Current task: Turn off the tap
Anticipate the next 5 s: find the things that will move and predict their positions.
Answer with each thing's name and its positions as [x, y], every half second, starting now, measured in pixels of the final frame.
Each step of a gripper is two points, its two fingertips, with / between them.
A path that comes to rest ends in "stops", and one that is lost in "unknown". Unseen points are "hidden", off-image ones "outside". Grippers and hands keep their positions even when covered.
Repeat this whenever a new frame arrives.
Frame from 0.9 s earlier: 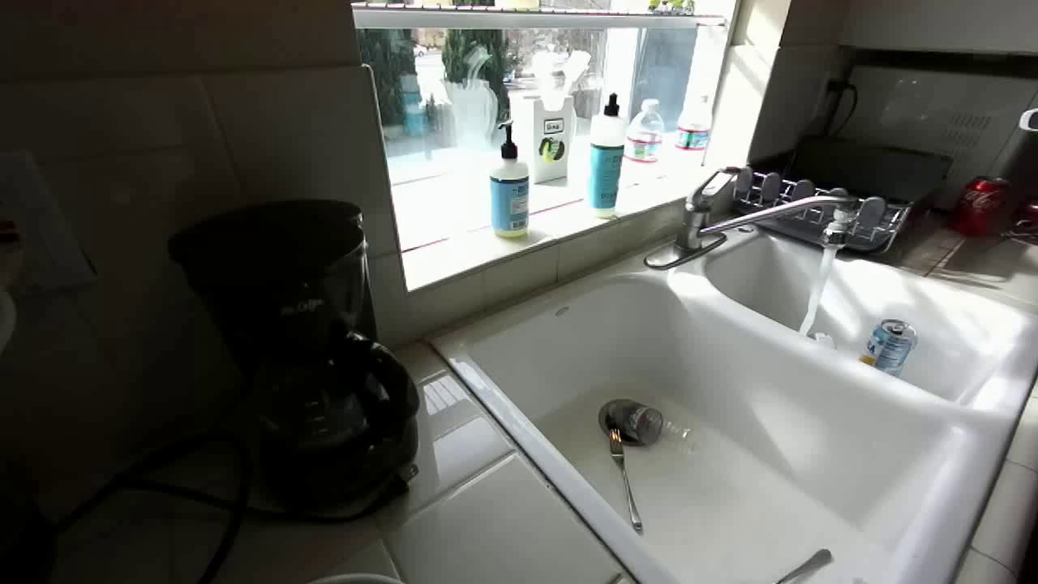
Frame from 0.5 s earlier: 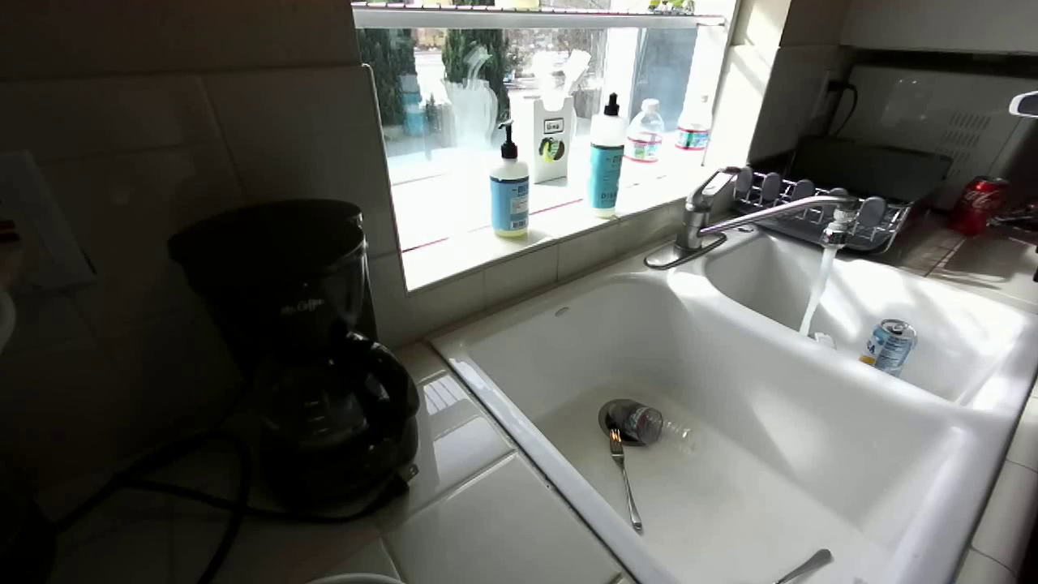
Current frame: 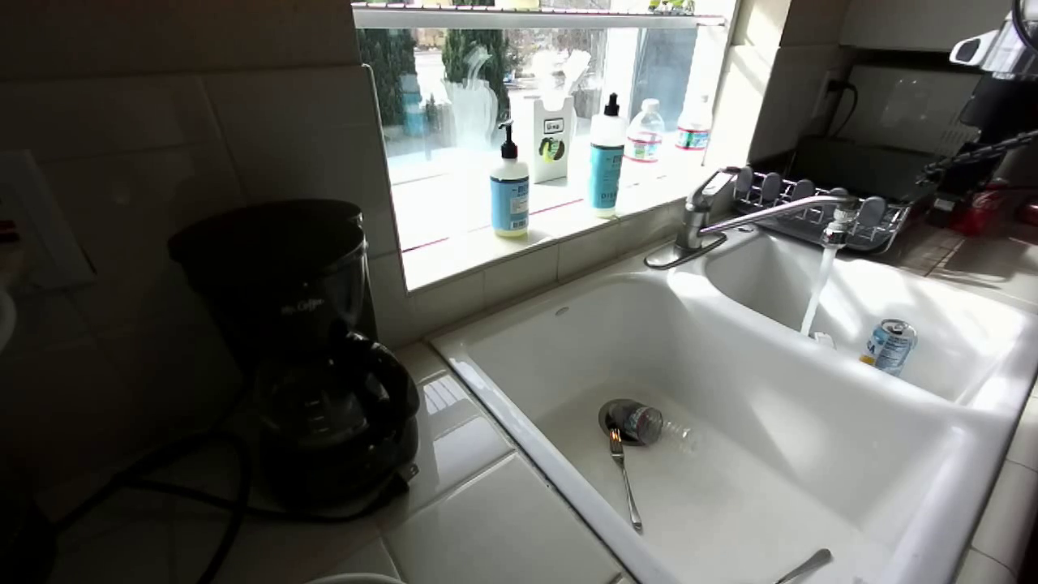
robot gripper: [933, 222]/[976, 229] [855, 180]/[897, 188] [828, 175]/[870, 179] [785, 163]/[831, 163] [746, 157]/[795, 155] [722, 162]/[772, 160] [729, 172]/[781, 171] [733, 181]/[783, 179] [733, 186]/[784, 183] [761, 156]/[813, 155] [830, 131]/[886, 131]

